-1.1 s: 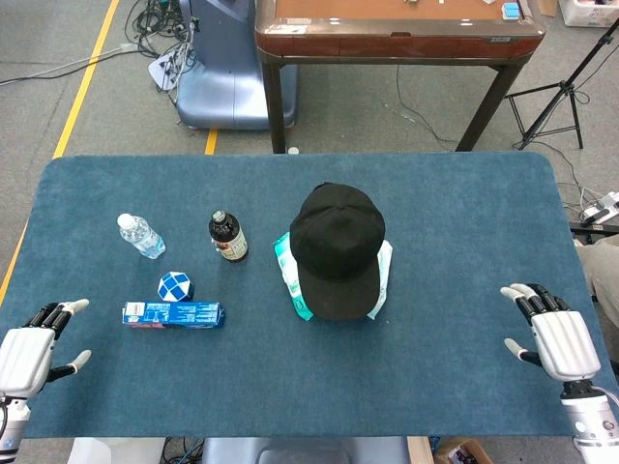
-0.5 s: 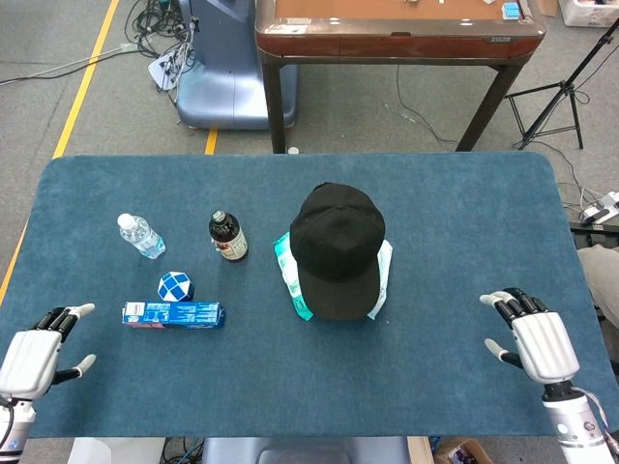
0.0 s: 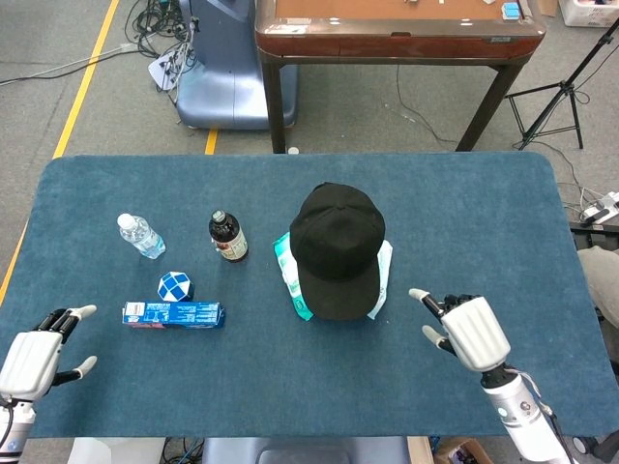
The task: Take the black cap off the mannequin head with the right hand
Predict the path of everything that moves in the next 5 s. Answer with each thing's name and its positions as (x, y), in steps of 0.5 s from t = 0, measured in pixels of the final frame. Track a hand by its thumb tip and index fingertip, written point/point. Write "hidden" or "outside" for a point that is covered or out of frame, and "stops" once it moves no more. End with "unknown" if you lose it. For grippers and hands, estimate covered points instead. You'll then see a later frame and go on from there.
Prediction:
right robot hand: (424, 328)/(409, 292) (385, 330)/(367, 298) (358, 328)/(338, 299) (343, 321)/(325, 293) (342, 313)/(326, 285) (342, 312)/(326, 284) (338, 308)/(327, 287) (337, 304)/(331, 288) (339, 302)/(334, 288) (340, 298)/(335, 286) (340, 294)/(335, 283)

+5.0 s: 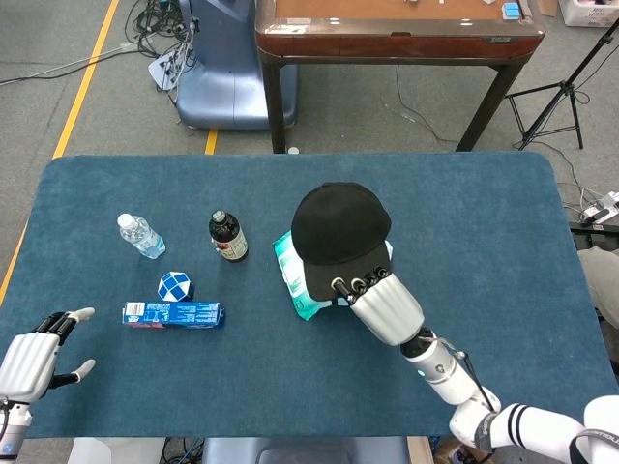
black cap: (341, 241) (339, 236) (335, 223) (324, 206) (324, 188) (376, 165) (447, 167) (492, 185) (463, 218) (453, 246) (440, 274)
right robot hand: (340, 294)/(335, 283) (342, 288)/(337, 277) (345, 276)/(341, 263) (349, 255)/(345, 240) (362, 237)/(360, 219) (421, 220)/(419, 201) (485, 220)/(484, 201) (519, 230)/(522, 212) (493, 255)/(496, 238) (468, 297)/(470, 263) (448, 341)/(443, 302)

